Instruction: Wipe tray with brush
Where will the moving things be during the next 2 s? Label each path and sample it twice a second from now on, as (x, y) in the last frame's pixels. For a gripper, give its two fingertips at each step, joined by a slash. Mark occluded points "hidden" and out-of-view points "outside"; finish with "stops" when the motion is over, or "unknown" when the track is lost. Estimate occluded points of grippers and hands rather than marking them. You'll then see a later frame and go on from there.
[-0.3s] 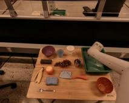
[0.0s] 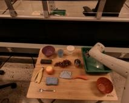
robot's right gripper: (93, 53)/(93, 52) (94, 54)/(94, 53) (94, 54)/(94, 53) (94, 57)/(94, 51) (94, 59)/(95, 48)

